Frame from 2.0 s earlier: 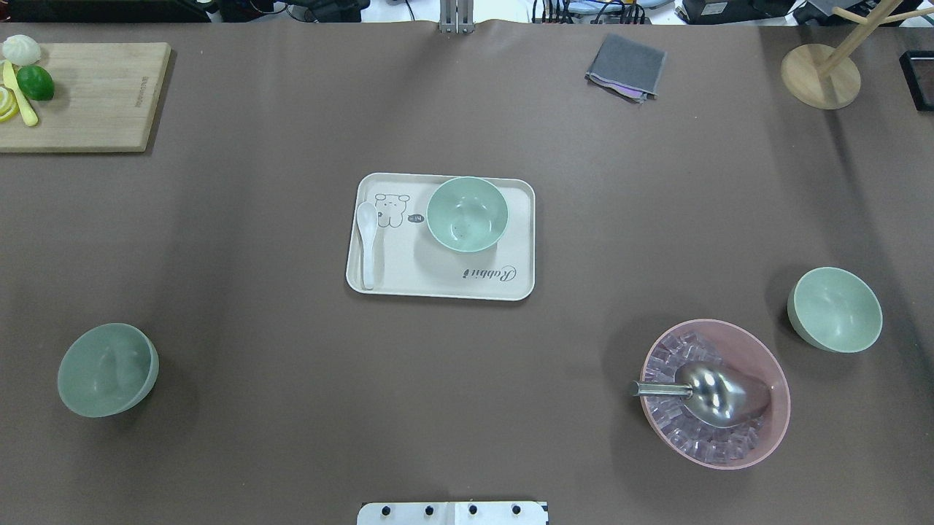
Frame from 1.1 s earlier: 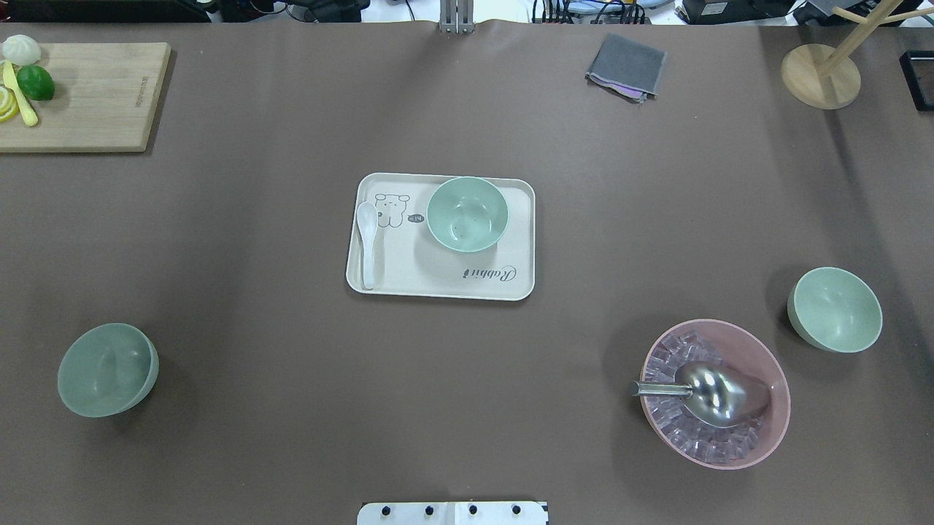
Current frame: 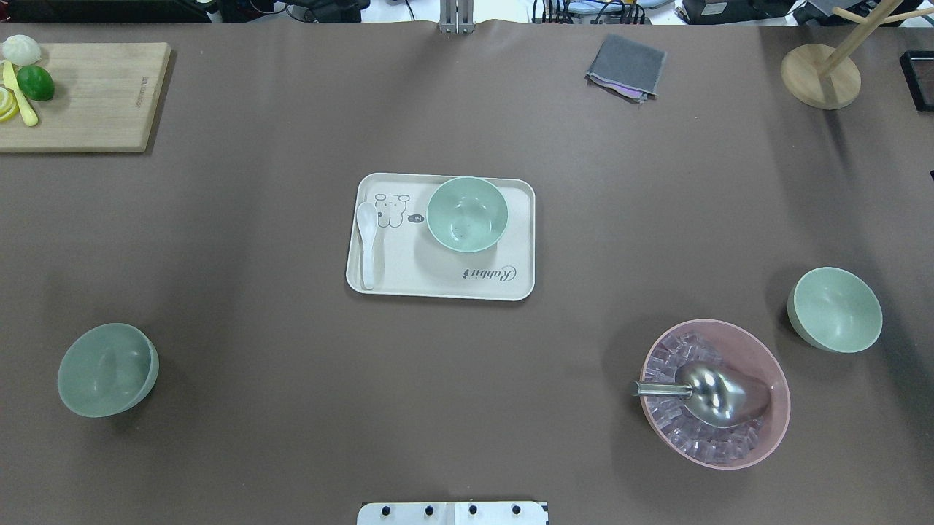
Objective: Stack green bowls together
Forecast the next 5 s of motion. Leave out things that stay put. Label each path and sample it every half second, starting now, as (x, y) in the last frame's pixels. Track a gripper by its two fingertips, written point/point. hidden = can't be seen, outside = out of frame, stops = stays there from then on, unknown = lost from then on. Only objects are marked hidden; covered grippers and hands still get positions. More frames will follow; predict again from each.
green bowl: (835, 309) (835, 309) (835, 309) (835, 309) (835, 309) (831, 302) (780, 256) (668, 215) (540, 177) (470, 179) (471, 205)
robot's right gripper: outside (893, 193)/outside (862, 228)/(904, 216) (841, 266)/(879, 250) (840, 288)/(869, 275) (853, 291)/(855, 290) (817, 263)/(819, 262) (701, 193)/(704, 193) (575, 185)/(577, 186) (508, 193)/(511, 194) (501, 201)/(505, 202)

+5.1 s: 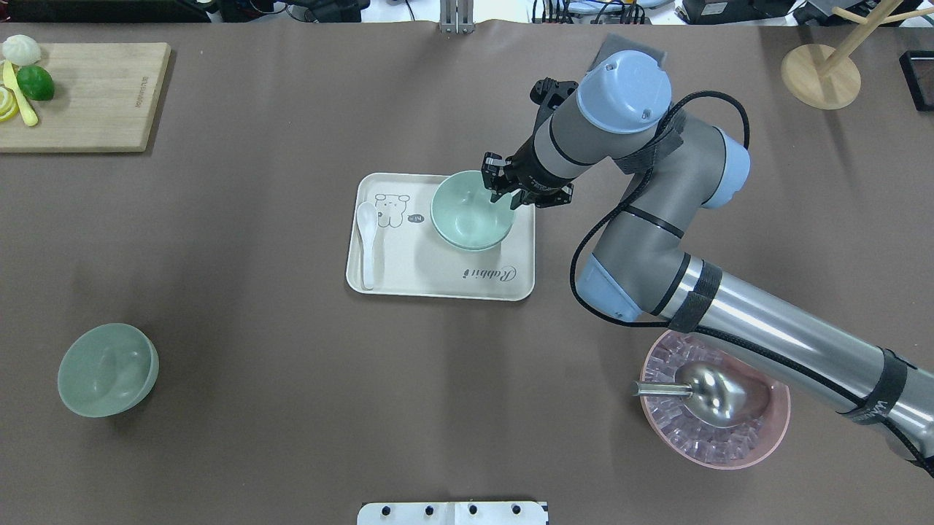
green bowl: (108, 369) (108, 369) (108, 369) (108, 369) (115, 370) (173, 341) (285, 280) (396, 218) (442, 198) (451, 202) (460, 205)
robot's left gripper: outside outside/(17, 197) (3, 291)/(56, 298) (33, 341)/(81, 350) (60, 367)/(95, 373) (100, 371)/(102, 372) (217, 282)/(219, 281) (359, 223)/(362, 223) (423, 200)/(425, 199) (432, 206)/(435, 205) (413, 203)/(448, 192)
robot's right gripper: (498, 199)/(509, 203) (485, 177)/(533, 195) (545, 146)/(595, 167) (562, 145)/(612, 165) (571, 147)/(621, 167) (667, 142)/(716, 161) (841, 176)/(889, 189) (906, 213)/outside stops

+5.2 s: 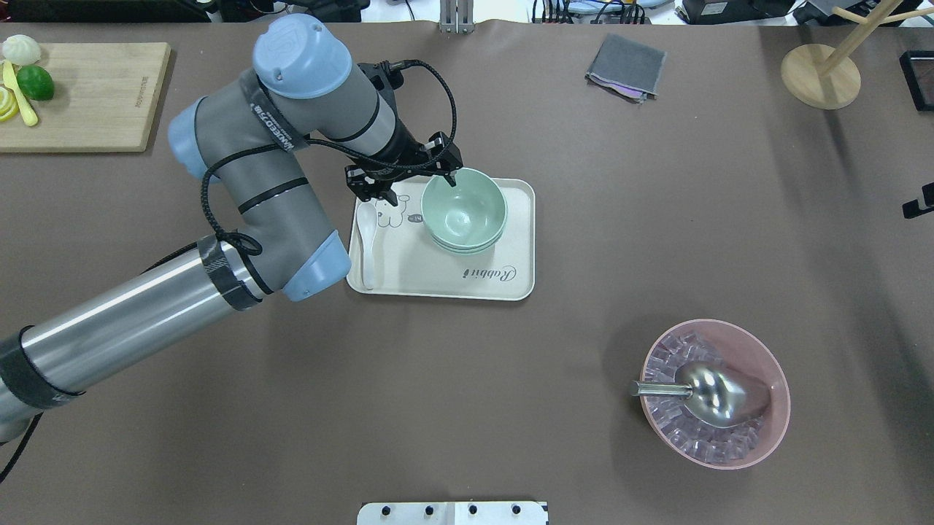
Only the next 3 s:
robot's left gripper: (399, 199)/(448, 183) (273, 178)/(329, 174) (71, 158)/(127, 176) outside outside outside outside
robot's right gripper: (907, 213)/outside (905, 210)/outside (917, 196)/outside (911, 186)/outside (913, 186)/outside (926, 188)/outside (931, 187)/outside

